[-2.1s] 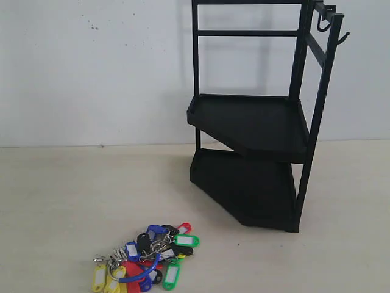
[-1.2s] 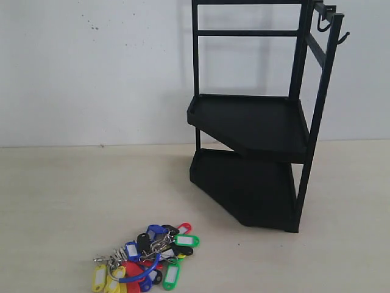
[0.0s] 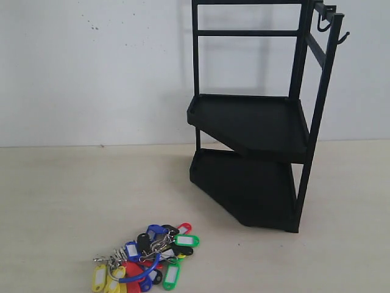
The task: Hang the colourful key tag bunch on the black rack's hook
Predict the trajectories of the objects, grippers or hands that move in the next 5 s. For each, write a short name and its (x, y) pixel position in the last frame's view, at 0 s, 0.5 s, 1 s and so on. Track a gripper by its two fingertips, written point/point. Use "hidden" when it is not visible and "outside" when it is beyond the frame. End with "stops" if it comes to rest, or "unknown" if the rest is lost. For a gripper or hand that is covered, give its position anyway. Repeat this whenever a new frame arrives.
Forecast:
black robot gripper: outside outside outside outside outside outside (241, 149)/(227, 228) (127, 192)/(106, 272) (90, 236)/(88, 292) (81, 252)/(87, 292) (77, 261)/(85, 292)

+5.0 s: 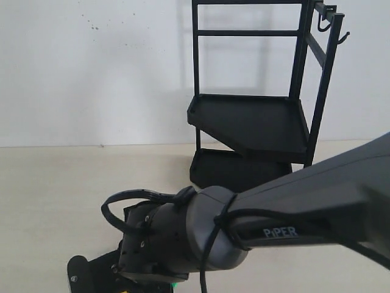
colourful key tag bunch: (147, 258) (147, 258) (147, 258) (149, 256) (150, 252) (160, 219) (178, 163) (211, 121) (277, 111) (314, 129) hidden
black robot gripper: (77, 260)/(85, 292) (79, 268)/(86, 292) (85, 265)/(91, 292) (82, 260)/(89, 292) (66, 258)/(78, 274) (69, 210)/(84, 214) (97, 124)/(106, 132) (159, 63)/(162, 74) (286, 53)/(286, 65) (347, 56)/(349, 70) outside

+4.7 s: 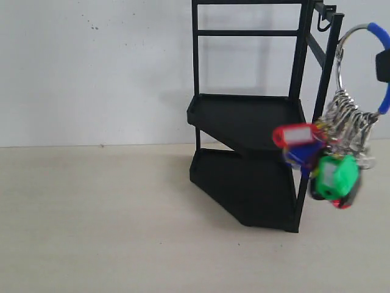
colourful key tag bunch: (335, 125) hidden hidden (379, 107) (360, 100) (342, 96) (328, 101) (314, 106) stops
black rack with hooks: (258, 119) (258, 119) (258, 119) (258, 119) (258, 119) (258, 119) (253, 120) (249, 121) stops
black robot gripper: (376, 61)/(377, 73) outside outside (372, 61)/(375, 71) (350, 58)/(352, 67) (332, 55)/(334, 63) (326, 52)/(330, 62) (320, 50)/(326, 60) outside outside outside

